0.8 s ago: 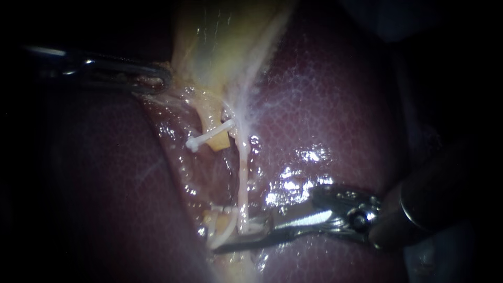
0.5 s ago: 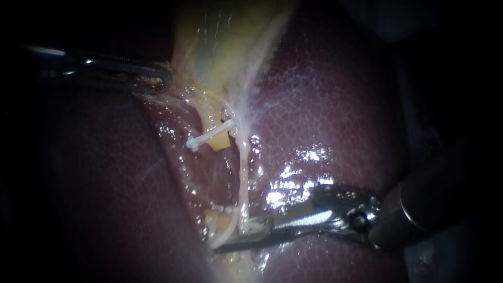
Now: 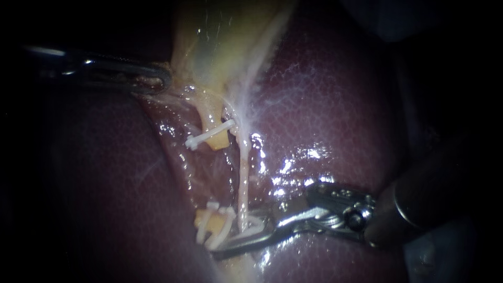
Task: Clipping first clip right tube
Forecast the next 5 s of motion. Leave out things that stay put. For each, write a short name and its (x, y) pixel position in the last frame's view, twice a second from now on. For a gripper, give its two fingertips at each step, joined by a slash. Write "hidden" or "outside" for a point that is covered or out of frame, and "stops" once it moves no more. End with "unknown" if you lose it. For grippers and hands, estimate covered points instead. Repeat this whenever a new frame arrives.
white surgical clip: (243, 229) (253, 210) (259, 210) (264, 210) (265, 208) (266, 207) (268, 203) (270, 199) (272, 194) (267, 203) (260, 214)
right gripper: (214, 255)/(225, 218) (225, 237)/(233, 200) (234, 238)/(237, 198) (240, 238)/(239, 196) (241, 236)/(241, 193) (243, 234)/(242, 191) (244, 230)/(244, 187) (245, 225)/(246, 182) (245, 220)/(249, 178) (240, 230)/(244, 187) (234, 244)/(236, 199)

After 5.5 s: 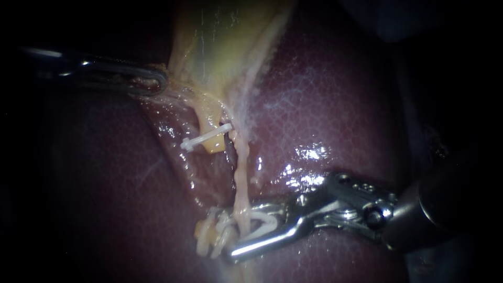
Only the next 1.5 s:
white surgical clip: (253, 226) (247, 230) (242, 234) (240, 234)
right gripper: (228, 257)/(229, 211) (219, 257)/(221, 226) (211, 255)/(213, 239) (210, 250)/(211, 240)

